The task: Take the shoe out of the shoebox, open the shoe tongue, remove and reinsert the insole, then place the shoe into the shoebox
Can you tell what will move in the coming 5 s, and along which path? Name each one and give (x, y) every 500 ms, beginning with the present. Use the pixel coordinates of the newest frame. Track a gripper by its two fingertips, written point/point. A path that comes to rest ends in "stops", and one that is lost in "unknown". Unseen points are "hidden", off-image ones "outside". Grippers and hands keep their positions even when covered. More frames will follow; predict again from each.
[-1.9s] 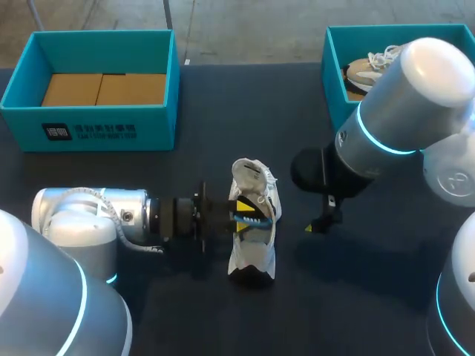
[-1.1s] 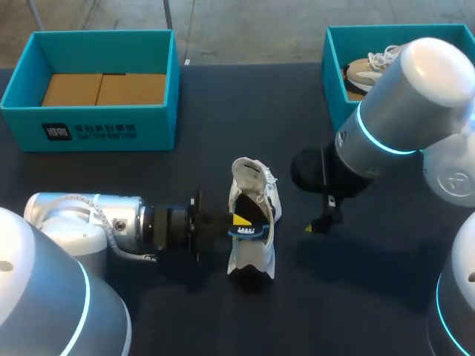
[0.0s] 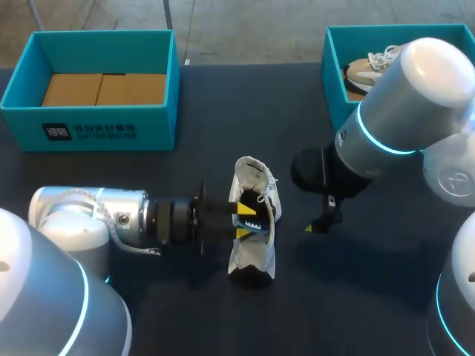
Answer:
robot's left gripper: (255, 215)/(255, 228) (253, 227)/(253, 230) (259, 212)/(258, 228) (255, 229)/(255, 232) (256, 221)/(255, 224) (255, 212)/(252, 236) (251, 233)/(251, 234) (249, 215)/(246, 237) (241, 204)/(229, 243) (226, 224)/(221, 231) (216, 227)/(216, 228)

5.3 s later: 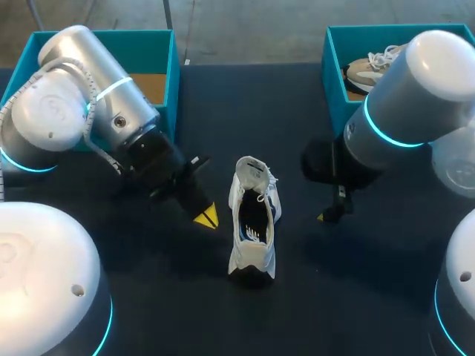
robot's left gripper: (216, 226)/(216, 226) (217, 226)/(216, 226) (215, 226)/(214, 227) (227, 219)/(226, 219) (238, 215)/(237, 215) (245, 226)/(244, 226) (250, 239)/(249, 239) (245, 227)/(244, 227) (248, 242)/(247, 242) (258, 244)/(257, 243) (255, 252)/(254, 252)
robot's right gripper: (323, 218)/(321, 180) (352, 195)/(346, 157) (380, 187)/(370, 147) (393, 180)/(384, 138) stops

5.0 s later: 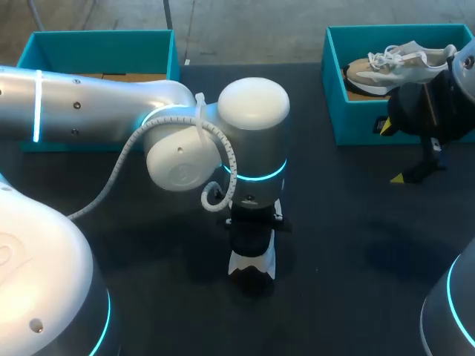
robot's left gripper: (255, 252)/(254, 252) (249, 231)/(249, 231) (248, 212)/(248, 212) (268, 210)/(240, 210) (272, 207)/(233, 210) (273, 185)/(234, 187) (263, 172)/(223, 173) (257, 170)/(246, 170) (255, 186)/(245, 186) (254, 186)/(243, 186) (262, 193)/(250, 192)

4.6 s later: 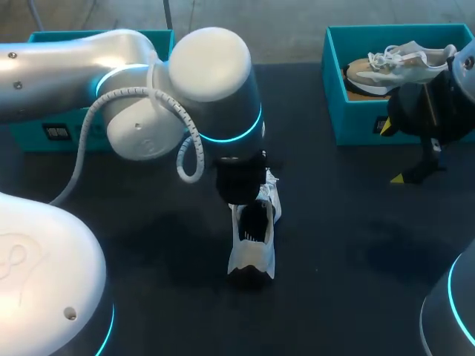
robot's left gripper: (256, 184)/(245, 184) (261, 195)/(249, 194) (258, 203)/(245, 203) (258, 214)/(246, 214) (255, 217)/(245, 219) (268, 199)/(243, 215) (264, 189)/(232, 219) (256, 189)/(232, 224) (247, 200)/(242, 244) (255, 229)/(257, 271) (250, 249)/(252, 289)

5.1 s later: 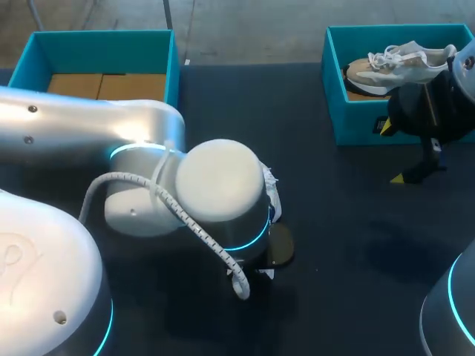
white sneaker: (254, 221) (249, 211) (244, 201) (240, 191) (236, 179) (233, 169) (221, 159) (202, 145) (167, 128) (122, 101) (74, 95)
robot's left gripper: (249, 250)/(250, 289) (246, 258)/(247, 281) (249, 268)/(249, 275) (245, 253)/(245, 260) (235, 243)/(233, 250) (220, 229)/(218, 235) (217, 224)/(215, 230) (183, 202)/(181, 208) (146, 181)/(142, 187) (97, 153)/(93, 158) (35, 137)/(31, 142)

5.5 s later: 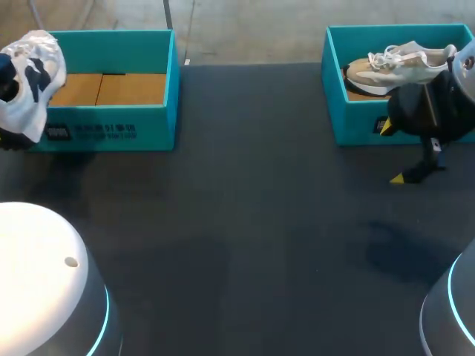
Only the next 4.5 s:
white sneaker: (26, 89) (12, 67) (10, 55) (12, 45) (14, 35) (19, 39) (24, 46) (29, 51) (30, 49) (31, 47)

